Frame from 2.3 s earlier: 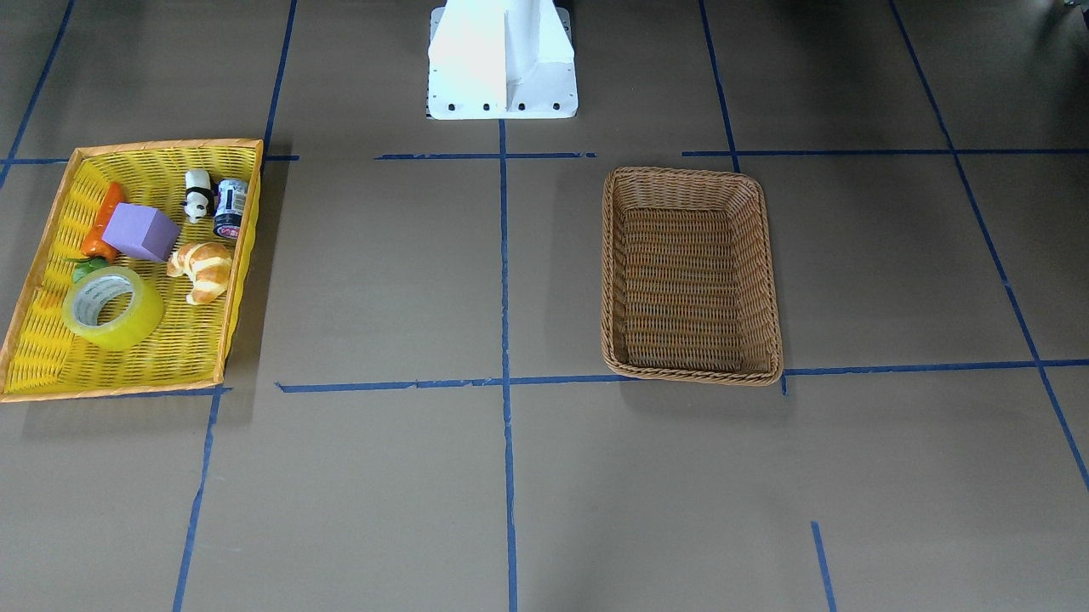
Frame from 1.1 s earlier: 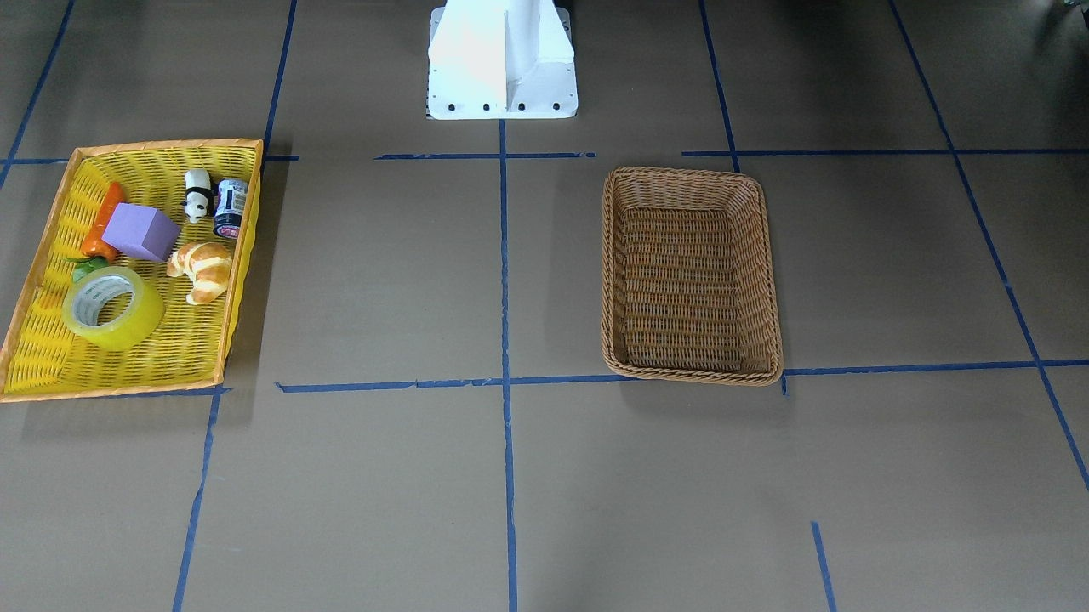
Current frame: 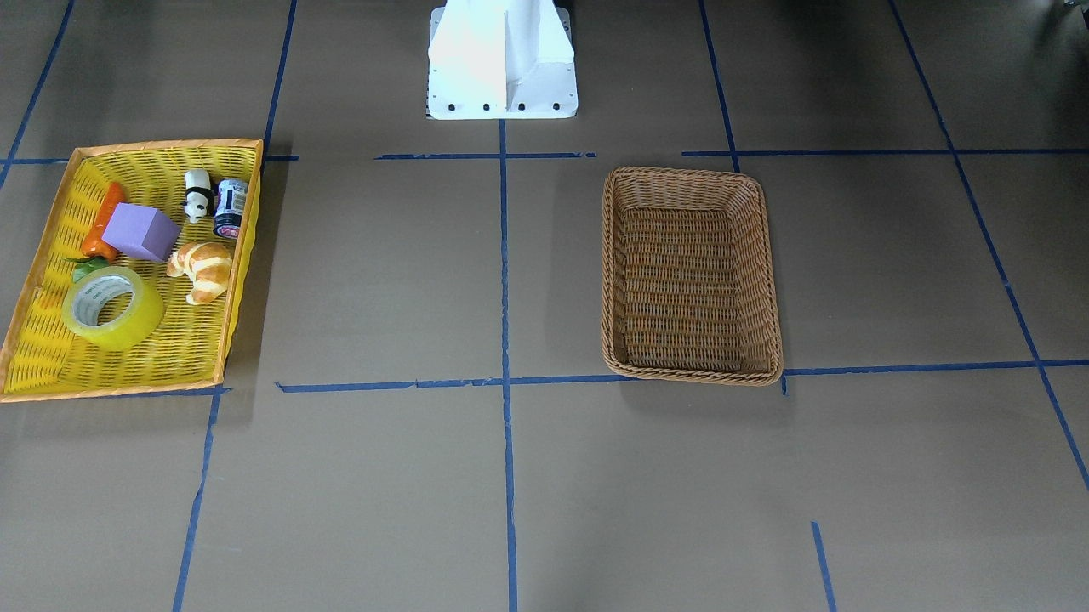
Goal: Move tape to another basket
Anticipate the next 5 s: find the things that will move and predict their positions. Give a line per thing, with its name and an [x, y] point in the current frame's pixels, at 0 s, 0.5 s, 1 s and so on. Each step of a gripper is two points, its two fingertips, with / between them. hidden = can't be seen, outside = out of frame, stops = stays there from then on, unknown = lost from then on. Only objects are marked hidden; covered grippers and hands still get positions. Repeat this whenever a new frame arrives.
yellow tape roll: [114, 308] [114, 308] [114, 308] [114, 308] [114, 308] [115, 306] [117, 304] [142, 285] [195, 246] [260, 208] [375, 169]
robot's left gripper: outside outside outside outside outside outside outside outside outside outside [1087, 206]/[1041, 187]
robot's right gripper: outside [48, 265]/outside [105, 308]/[41, 329] [106, 309]/[45, 336] [98, 304]/[43, 334] [105, 306]/[58, 333] [101, 313]/[78, 327] [77, 313]/[65, 320] [110, 274]/[99, 282] [247, 221]/[235, 228] [382, 190]/[371, 195]

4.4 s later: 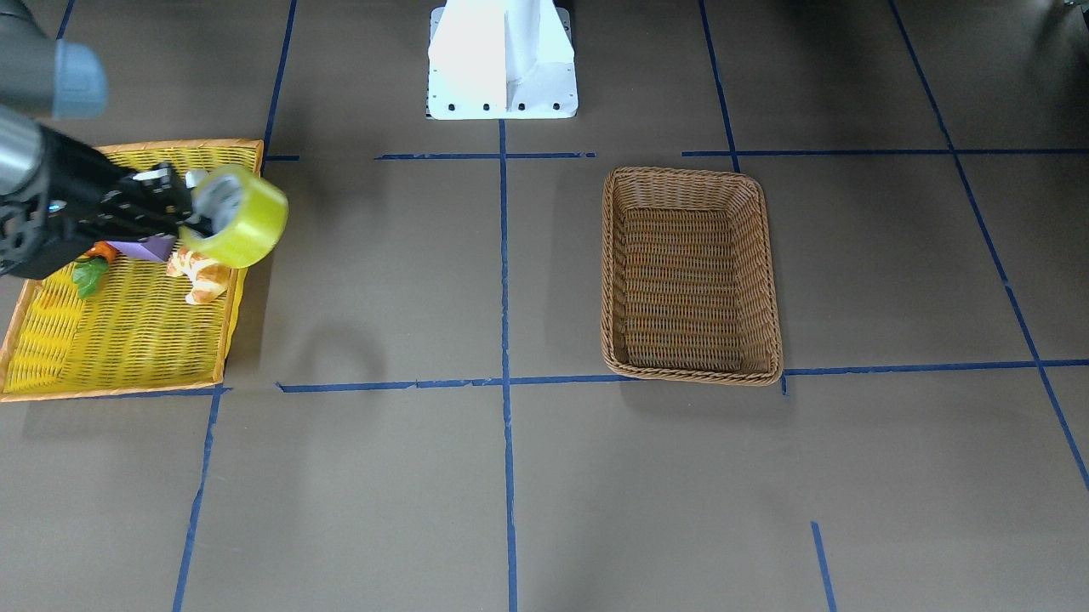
yellow tape roll: [237, 216] [352, 177] [437, 140] [454, 108] [464, 80] [468, 54] [472, 29] [475, 13] [476, 9] [479, 5] [495, 15]
robot's left gripper: outside outside/[1063, 188] [960, 201]/[921, 174] [807, 204]/[765, 163] [611, 123]/[586, 68] [533, 26]/outside outside outside outside outside outside
robot's right gripper: [213, 229]/[202, 236] [362, 198]/[351, 204] [421, 149]/[413, 156] [442, 124]/[435, 132] [450, 96]/[444, 106] [458, 47]/[454, 60] [469, 24]/[466, 37] [475, 13]/[472, 27] [476, 11]/[473, 25] [479, 11]/[475, 28] outside/[457, 43]

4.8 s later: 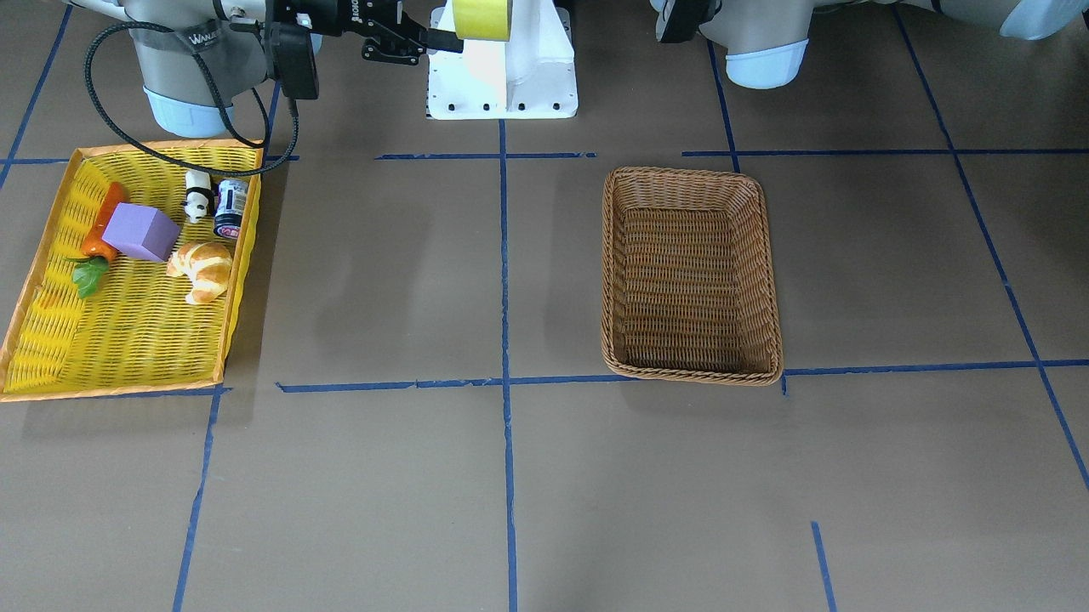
yellow tape roll: [482, 3] [520, 36] [557, 69] [602, 100] [654, 131] [697, 166] [691, 220] [685, 256] [681, 272] stops
robot's left gripper: outside outside [546, 1]/outside [591, 95]/[583, 86] [664, 144]/[652, 143] [669, 166]/[656, 167] [657, 225]/[644, 226] [663, 261]/[651, 263] [658, 274]/[646, 275] [684, 266]/[640, 270] [762, 236]/[695, 238]
robot's right gripper: outside/[468, 40] outside/[436, 50] [388, 16]/[386, 72] [326, 102]/[310, 145] [275, 148]/[252, 180] [258, 157]/[235, 186] [252, 160]/[229, 187] [254, 160]/[230, 187] [257, 159]/[233, 187] [257, 160]/[234, 188] [236, 186]/[209, 208]

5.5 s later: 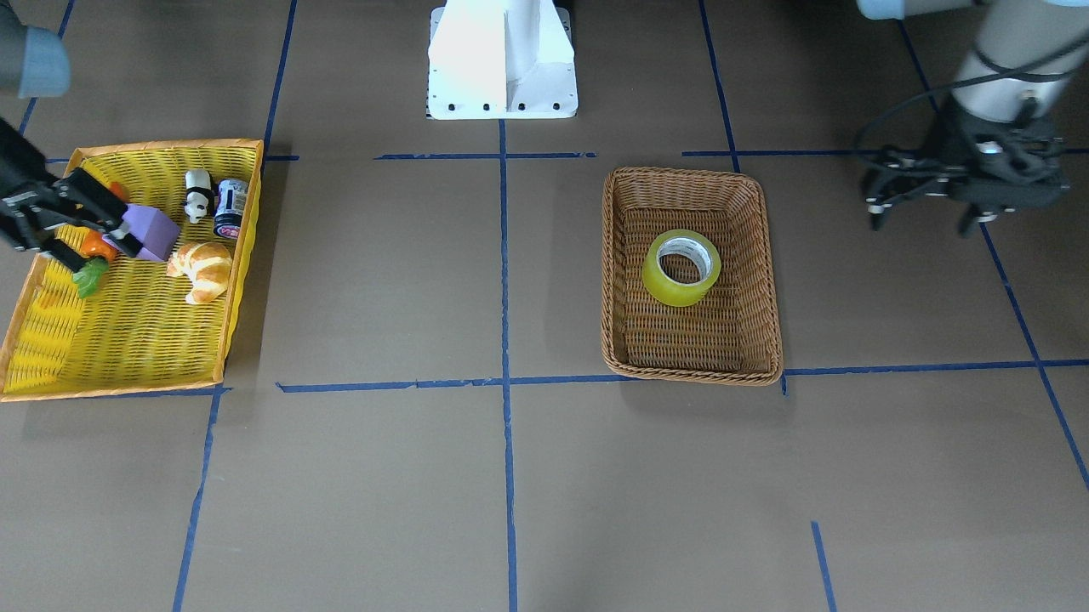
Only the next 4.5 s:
robot's left gripper: [953, 232]/[872, 226] outside/[1061, 229] outside outside outside outside outside stops
robot's right gripper: [142, 252]/[89, 267] outside outside outside outside outside stops

